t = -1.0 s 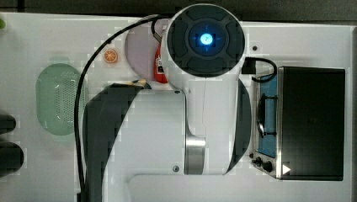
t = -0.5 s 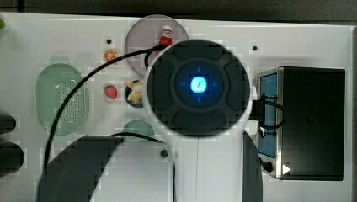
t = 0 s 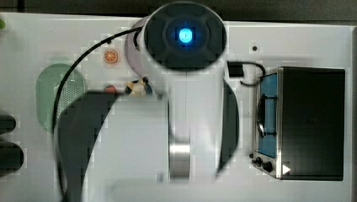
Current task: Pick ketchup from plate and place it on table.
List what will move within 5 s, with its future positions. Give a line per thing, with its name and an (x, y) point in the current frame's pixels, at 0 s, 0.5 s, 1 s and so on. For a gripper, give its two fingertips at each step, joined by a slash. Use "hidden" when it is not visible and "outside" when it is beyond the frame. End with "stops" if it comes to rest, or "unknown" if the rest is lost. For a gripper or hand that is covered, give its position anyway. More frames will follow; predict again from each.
red ketchup bottle: hidden hidden hidden (162, 53) (156, 47) (157, 42) (166, 32) (188, 34) (205, 82) (200, 90) (195, 97)
robot gripper: (163, 57)/(203, 57) (159, 54)/(191, 50) (155, 54)/(179, 46) (151, 59)/(171, 51) (151, 56)/(165, 50) (152, 51)/(167, 46) (159, 42)/(176, 37) (178, 44)/(198, 44) (195, 88)/(213, 90) (190, 94)/(210, 98) (184, 101)/(208, 105)

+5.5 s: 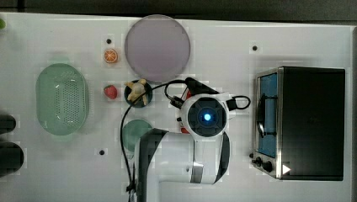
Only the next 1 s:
robot gripper: (178, 108)/(205, 113) (179, 99)/(214, 105) (180, 90)/(222, 97)

